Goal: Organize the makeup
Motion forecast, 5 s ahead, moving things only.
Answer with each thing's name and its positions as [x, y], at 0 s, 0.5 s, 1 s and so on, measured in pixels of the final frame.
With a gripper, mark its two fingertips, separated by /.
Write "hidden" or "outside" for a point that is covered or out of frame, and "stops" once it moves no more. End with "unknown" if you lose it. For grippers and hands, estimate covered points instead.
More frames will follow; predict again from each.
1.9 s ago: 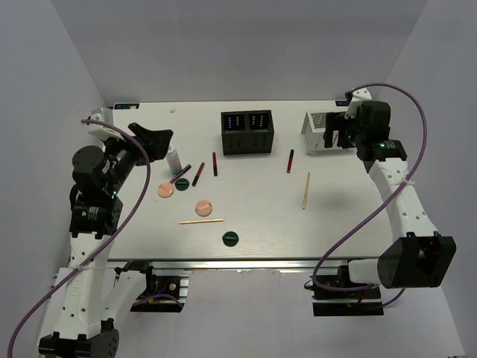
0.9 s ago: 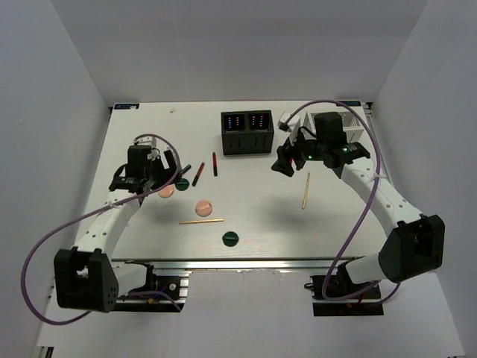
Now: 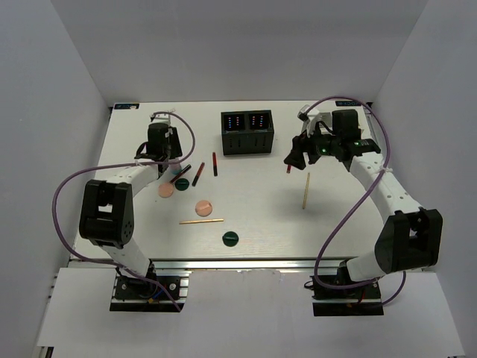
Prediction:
white bottle with blue base: [174, 160] [187, 152] [219, 128] [237, 116] [233, 122] stops
red lip gloss tube: [290, 161] [290, 161] [290, 161] [290, 161] [290, 161] [290, 161] [290, 161] [290, 161] [290, 161] [291, 162] [290, 151]
robot's left gripper: [165, 148]/[177, 147] [168, 144]/[180, 143] [207, 95]/[218, 94] [229, 100]/[241, 100] [226, 102]/[238, 103] [224, 107]/[241, 109] [207, 94]/[216, 94] [162, 155]/[183, 150] [161, 164]/[182, 157] [161, 169]/[182, 163] [162, 175]/[183, 169]
robot's right gripper: [284, 161]/[295, 150] [287, 159]/[298, 149] [288, 160]/[299, 151] [290, 162]/[301, 152] [291, 163]/[301, 154] [290, 164]/[302, 154] [299, 166]/[305, 164] [288, 161]/[300, 159] [286, 154]/[296, 154] [291, 155]/[293, 155] [285, 145]/[288, 145]

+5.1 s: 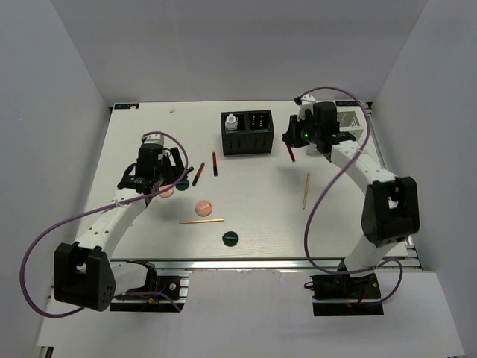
red lip gloss tube: [289, 149] [266, 121] [255, 107] [261, 122] hidden hidden hidden hidden hidden hidden hidden
dark red lip gloss tube: [182, 175] [182, 175] [182, 175] [182, 175] [182, 175] [182, 175] [181, 177] [205, 136] [251, 102] [260, 103] [263, 109]
orange-red lip gloss tube: [198, 174] [198, 174] [198, 174] [198, 174] [198, 174] [200, 174] [205, 174] [211, 172] stops
dark green round puff: [182, 184] [182, 184] [182, 184] [182, 184] [182, 184] [185, 186] [193, 189] stops
robot's left gripper: [162, 176]/[184, 171] [166, 178]/[187, 174] [165, 177]/[186, 173] [166, 174]/[186, 173] [180, 172]/[192, 175] [183, 166]/[192, 169] [184, 168]/[185, 169] [195, 127]/[197, 127] [262, 97]/[263, 98] [267, 101]/[268, 102] [266, 97]/[267, 98]
robot's right gripper: [283, 139]/[286, 138] [258, 111]/[260, 110] [249, 97]/[251, 96] [249, 114]/[258, 106] [281, 120]/[290, 111] [284, 144]/[292, 134] [285, 145]/[293, 136] [280, 162]/[280, 162] [288, 159]/[288, 159] [293, 166]/[293, 166] [292, 167]/[292, 167]

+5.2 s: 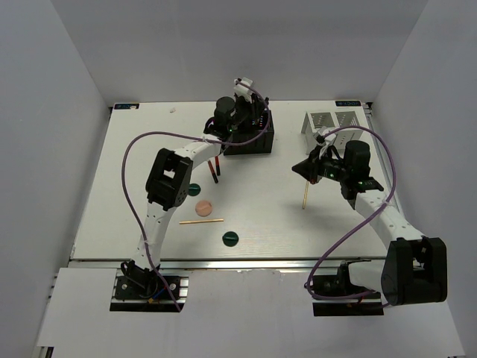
orange-red lip gloss tube: [213, 172] [213, 172] [213, 172] [213, 172] [213, 172] [212, 172] [209, 170] [228, 118] [265, 115] [257, 124] [255, 126]
robot's left gripper: [264, 100]/[268, 102] [261, 100]/[261, 100] [180, 118]/[189, 110] [192, 160]/[202, 152] [201, 166]/[211, 161] [204, 167]/[211, 164] [202, 171]/[204, 170] [234, 101]/[236, 101] [265, 103]/[267, 104] [256, 100]/[267, 105] [248, 90]/[248, 90]
robot's right gripper: [292, 167]/[292, 167] [292, 168]/[292, 168] [293, 171]/[293, 171] [293, 171]/[294, 170] [293, 170]/[294, 170] [293, 170]/[294, 169] [293, 170]/[294, 169] [293, 170]/[294, 169] [294, 169]/[295, 168] [289, 173]/[293, 168] [250, 181]/[254, 176]

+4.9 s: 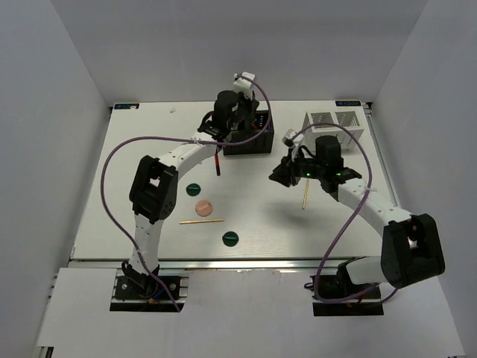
red lip gloss tube: [217, 164] [217, 164] hidden hidden hidden [242, 144] [272, 102] [262, 122] hidden hidden hidden
robot's left gripper: [258, 101]/[258, 101] [149, 116]/[165, 112] [143, 165]/[158, 158] [145, 166]/[160, 159] [144, 168]/[159, 160] [149, 167]/[163, 159] [156, 175]/[168, 168] [161, 180]/[173, 173] [159, 183]/[170, 175] [167, 182]/[168, 182] [180, 188]/[192, 178]
robot's right gripper: [268, 177]/[272, 171] [216, 177]/[223, 172] [213, 176]/[221, 173] [215, 173]/[223, 170] [218, 169]/[220, 169] [231, 177]/[233, 175] [283, 103]/[284, 101] [283, 123]/[283, 121] [276, 127]/[273, 120] [280, 118]/[280, 113] [300, 182]/[312, 176]

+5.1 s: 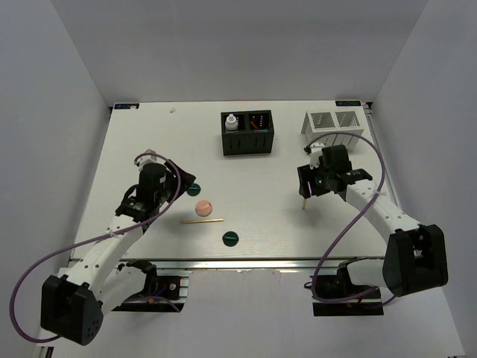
thin gold makeup pencil: [306, 190] [306, 190] [306, 190] [306, 191] [303, 162] [313, 110] [318, 105] [315, 121] stops
robot's left gripper: [182, 186]/[193, 177] [185, 189]/[193, 175] [182, 194]/[189, 180] [179, 196]/[187, 181] [179, 201]/[184, 185] [183, 209]/[185, 193] [184, 212]/[186, 196] [185, 220]/[188, 204] [180, 214]/[185, 204] [139, 192]/[152, 174] [132, 203]/[144, 185]
robot's right gripper: [300, 192]/[314, 187] [298, 185]/[309, 185] [301, 186]/[309, 186] [306, 186]/[306, 186] [289, 168]/[289, 168] [318, 102]/[318, 102] [321, 95]/[321, 95] [321, 105]/[335, 101] [246, 167]/[246, 161] [205, 224]/[204, 209] [190, 225]/[190, 214]

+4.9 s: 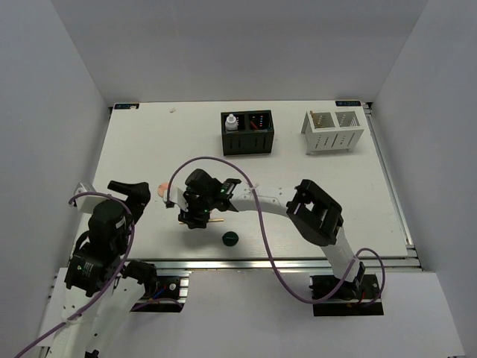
thin gold makeup pencil: [201, 222] [201, 222] [205, 227] [218, 208] [291, 127] [316, 102] [321, 114] [321, 120] hidden [317, 122] [317, 122]
robot's left gripper: [133, 201]/[145, 183] [132, 205]/[143, 186] [133, 206]/[145, 188] [135, 208]/[146, 189] [151, 208]/[162, 190] [159, 208]/[170, 190] [160, 211]/[171, 193] [163, 210]/[174, 193] [169, 194]/[177, 186] [166, 187]/[180, 178] [164, 199]/[179, 190]
robot's right gripper: [190, 227]/[190, 216] [193, 224]/[193, 217] [194, 224]/[194, 224] [208, 212]/[208, 212] [284, 120]/[284, 120] [317, 91]/[317, 91] [327, 91]/[328, 91] [322, 98]/[328, 96] [267, 147]/[269, 135] [247, 249]/[243, 233] [235, 246]/[234, 233]

